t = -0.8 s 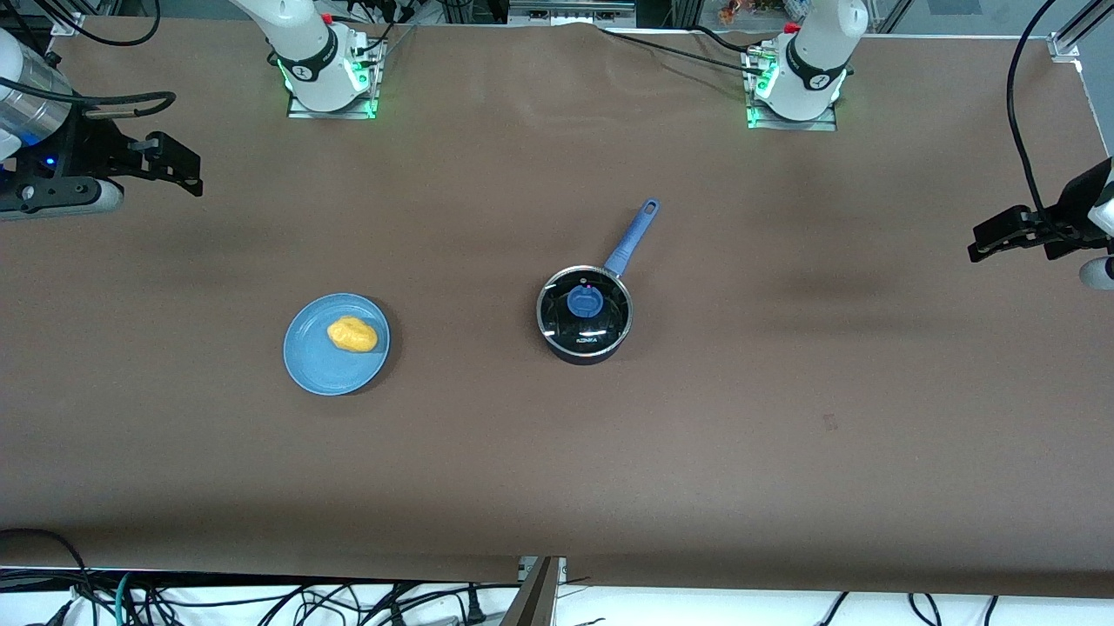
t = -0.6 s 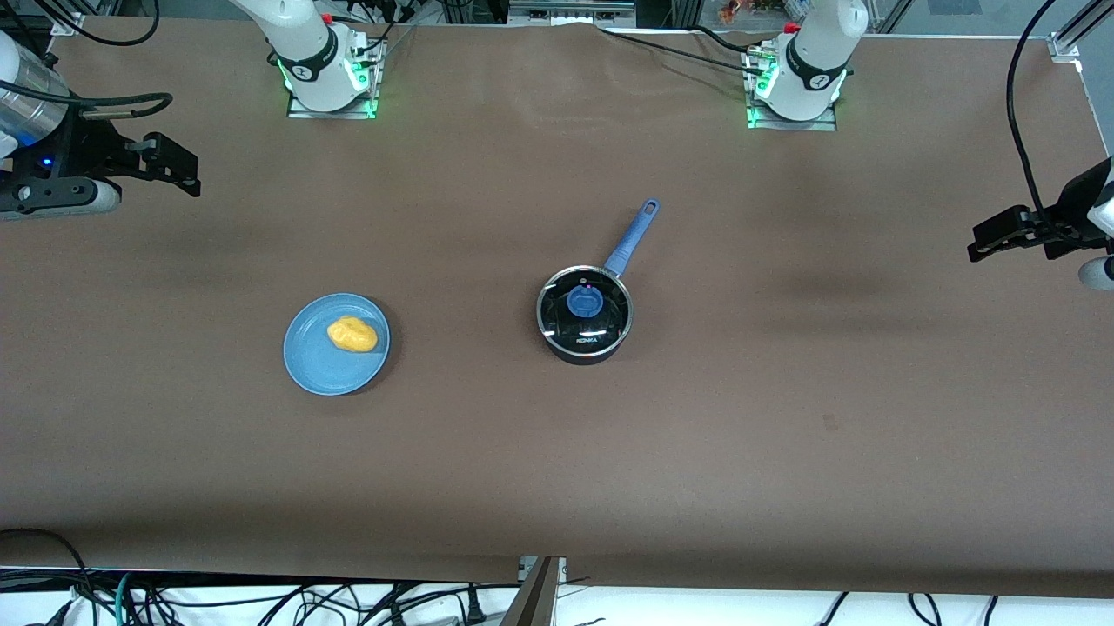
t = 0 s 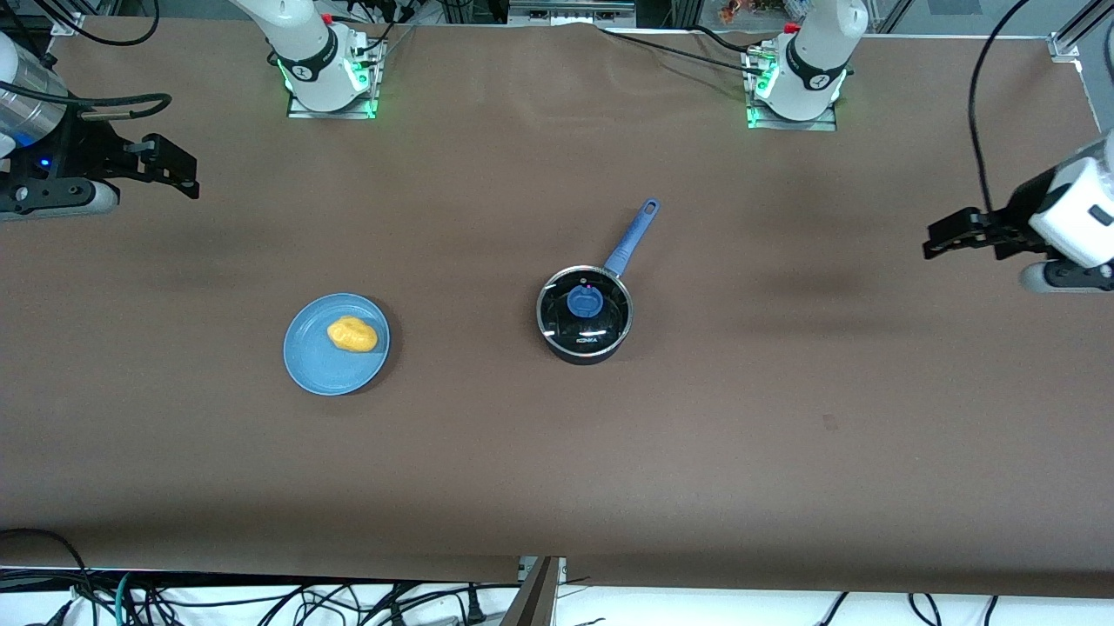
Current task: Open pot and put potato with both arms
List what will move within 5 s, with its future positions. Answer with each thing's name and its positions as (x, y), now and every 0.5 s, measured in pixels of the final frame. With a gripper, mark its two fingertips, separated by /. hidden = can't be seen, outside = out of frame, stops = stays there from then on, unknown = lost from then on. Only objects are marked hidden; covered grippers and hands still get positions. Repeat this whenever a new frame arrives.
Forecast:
glass pot lid with blue knob: (583, 309) (583, 309) (583, 309) (583, 309) (583, 309) (583, 309) (583, 309) (595, 308) (696, 323) (832, 343) (888, 342)
robot's left gripper: (928, 252)/(993, 252) (740, 286)/(800, 283) (599, 310)/(650, 303) (551, 299)/(601, 293) (557, 302)/(606, 298) (561, 303)/(605, 300) (566, 304)/(600, 302) (567, 295)/(602, 294) (665, 325)/(705, 324) (828, 343)/(864, 341) (882, 338)/(915, 338)
robot's right gripper: (121, 198)/(194, 193) (122, 198)/(194, 193) (122, 198)/(194, 193) (122, 198)/(194, 193) (122, 198)/(194, 193) (122, 198)/(194, 193) (121, 199)/(194, 194) (133, 216)/(204, 210) (203, 266)/(263, 259) (280, 299)/(324, 267) (317, 339)/(342, 297)

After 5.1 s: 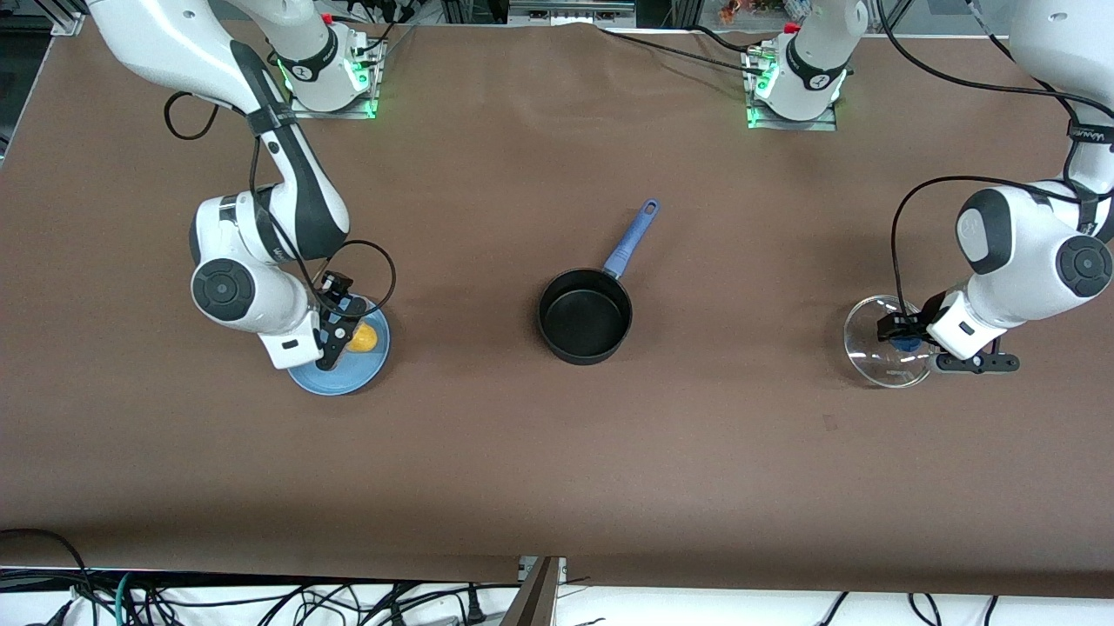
yellow potato: (352, 334) (352, 334) (352, 334) (358, 334) (376, 333) (394, 332) (464, 323) (536, 313) (577, 320) stops
robot's left gripper: (882, 337)/(914, 337) (868, 338)/(898, 338) (891, 341)/(938, 341) (963, 310)/(1024, 311) (997, 248)/(1066, 245) (971, 247)/(1038, 243) stops
robot's right gripper: (318, 340)/(344, 298) (327, 343)/(352, 302) (332, 351)/(357, 311) (337, 348)/(357, 318) (337, 353)/(354, 327) (370, 339)/(395, 317) (501, 282)/(532, 272) (562, 291)/(592, 288) (537, 311)/(587, 306) (407, 293)/(465, 295) (226, 200)/(288, 199)

